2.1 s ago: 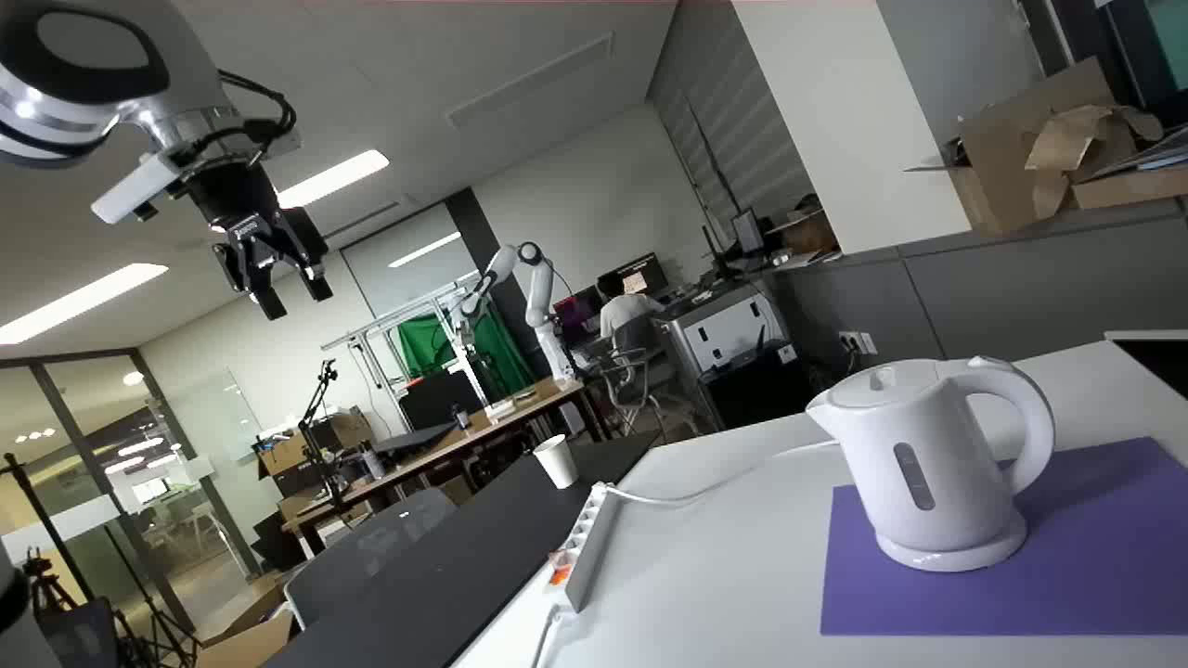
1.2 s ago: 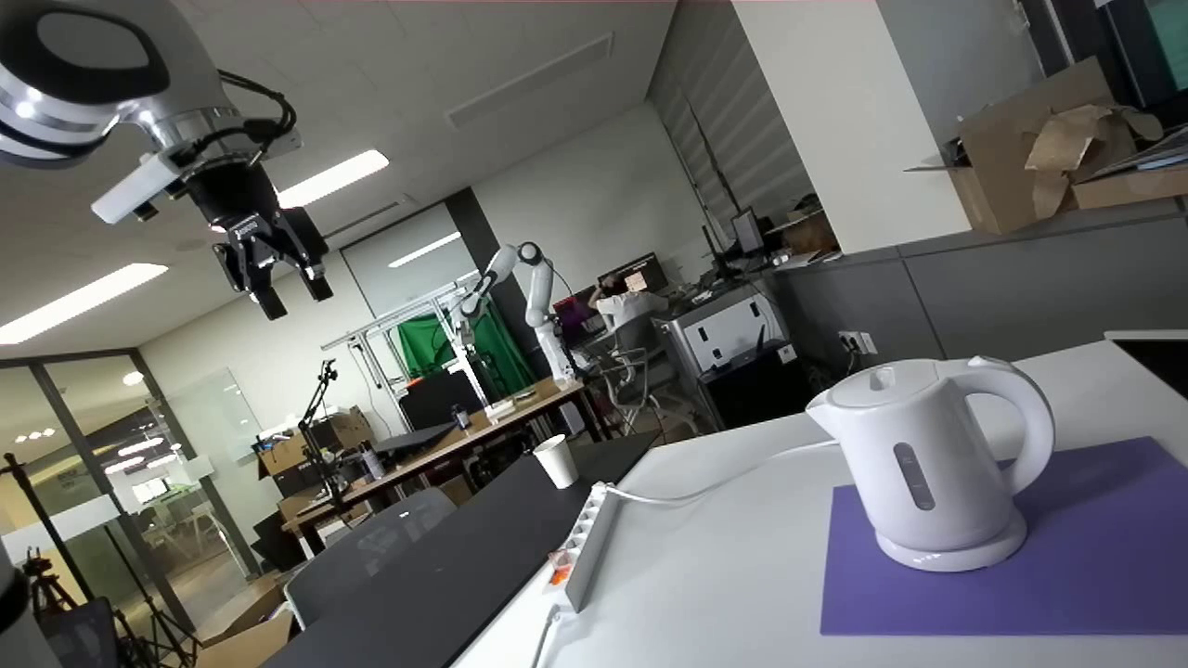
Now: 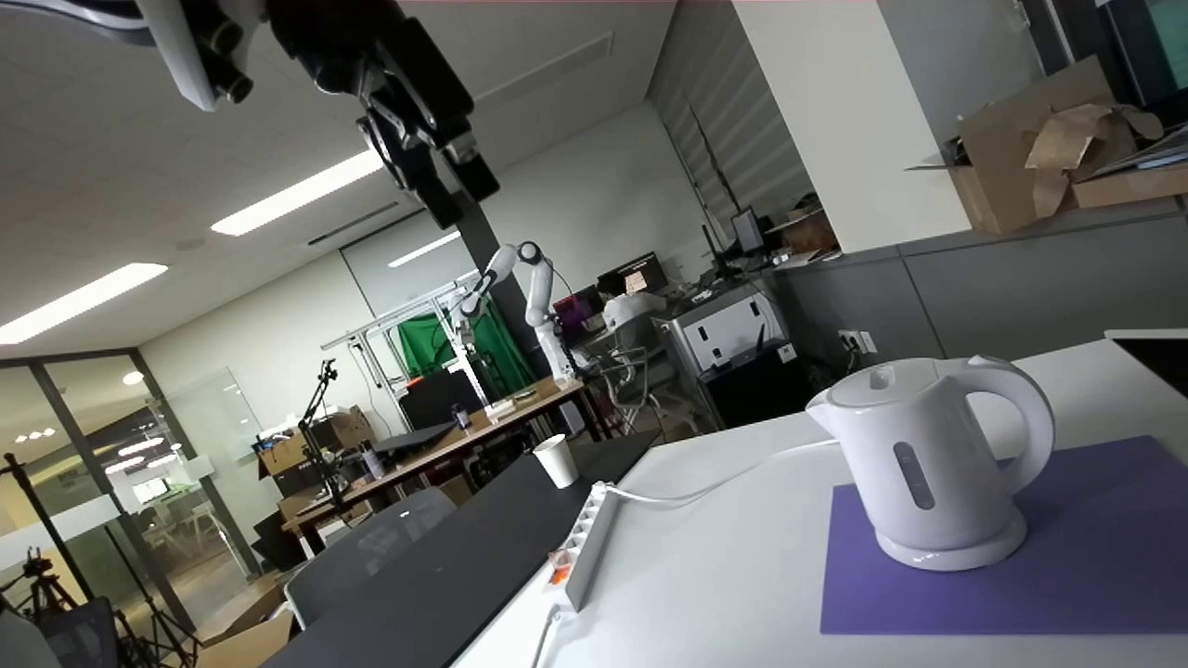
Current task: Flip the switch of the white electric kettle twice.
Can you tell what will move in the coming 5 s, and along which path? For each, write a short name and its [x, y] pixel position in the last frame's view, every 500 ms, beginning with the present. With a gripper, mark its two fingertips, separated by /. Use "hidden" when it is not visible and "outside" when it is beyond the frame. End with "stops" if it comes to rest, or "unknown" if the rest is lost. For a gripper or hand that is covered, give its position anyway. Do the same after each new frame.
gripper: [491, 193]/[457, 221] [486, 191]/[454, 220] [560, 188]/[520, 211] [710, 245]/[662, 249] [837, 269]/[803, 269] [928, 248]/[923, 248] [948, 249]/[947, 249] [947, 248]/[946, 248] [947, 264]/[947, 264] [978, 323]/[977, 323] [993, 334]/[992, 334]

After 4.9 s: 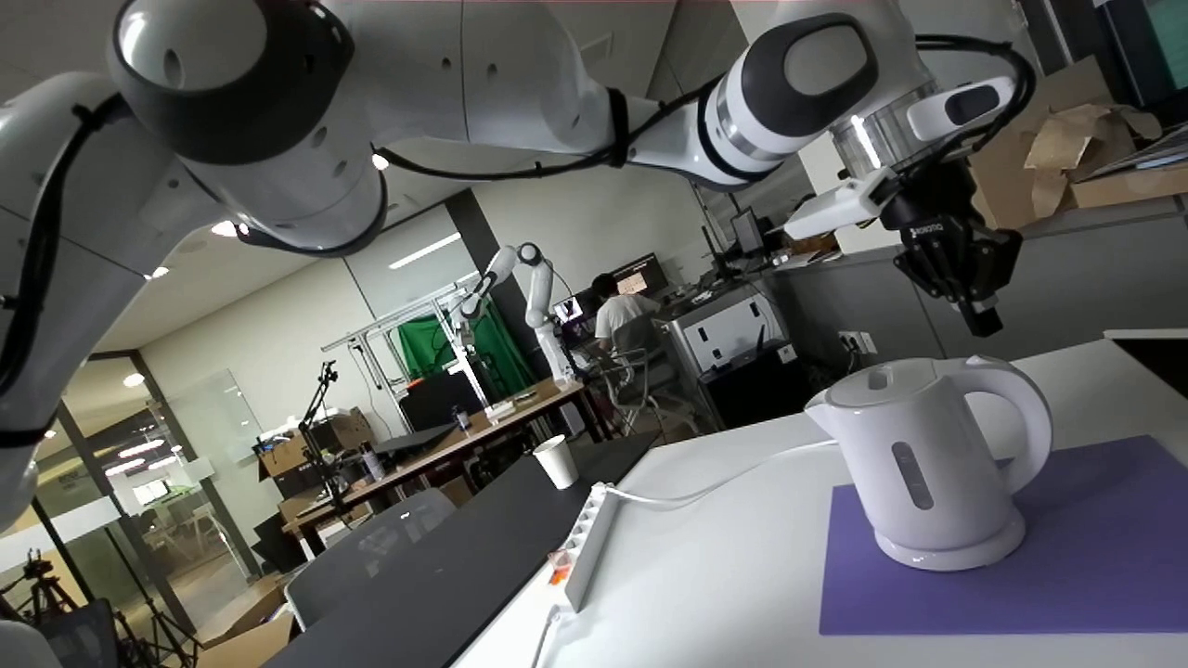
gripper: [991, 332]/[991, 332] [998, 352]/[998, 352] [997, 352]/[996, 352] [985, 353]/[984, 353] [971, 341]/[970, 341] [971, 259]/[970, 259] [974, 237]/[974, 237] [976, 239]/[976, 239] [987, 274]/[987, 274] [1002, 316]/[1001, 316] [1006, 337]/[1005, 337]

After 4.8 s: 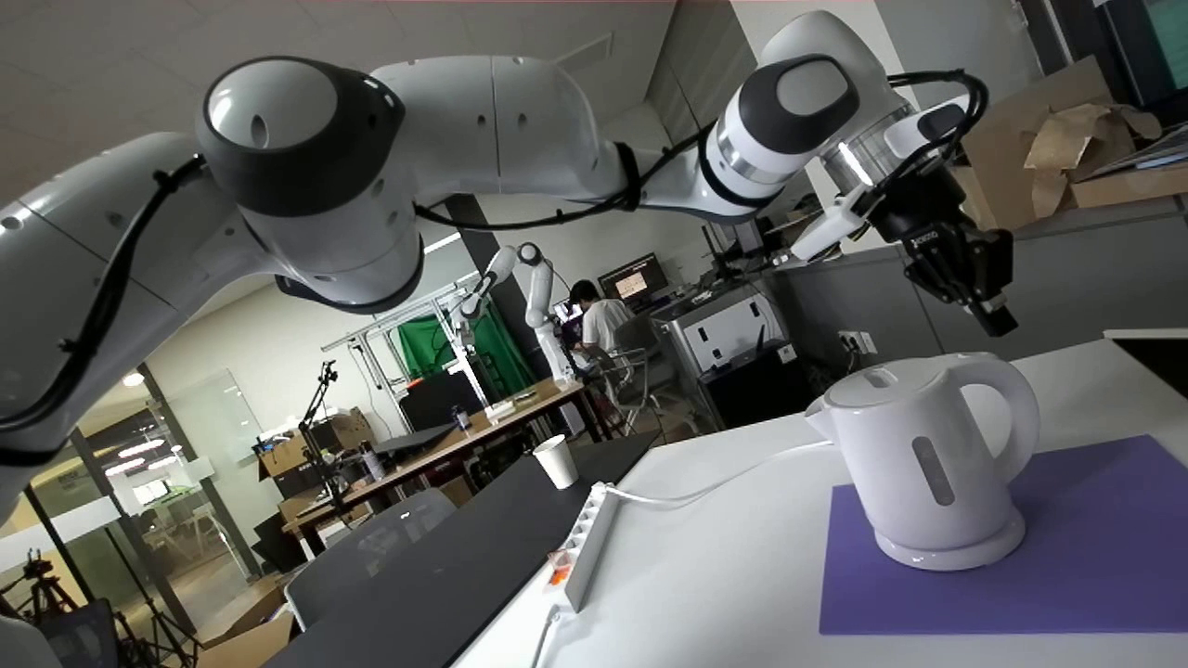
gripper: [1006, 331]/[1006, 331] [1005, 347]/[1004, 347] [1011, 352]/[1011, 352] [1008, 351]/[1007, 351] [1005, 346]/[1004, 346] [1000, 342]/[999, 343] [999, 346]/[999, 346] [1004, 347]/[1004, 347] [990, 332]/[989, 332] [917, 267]/[917, 267] [867, 262]/[860, 265]

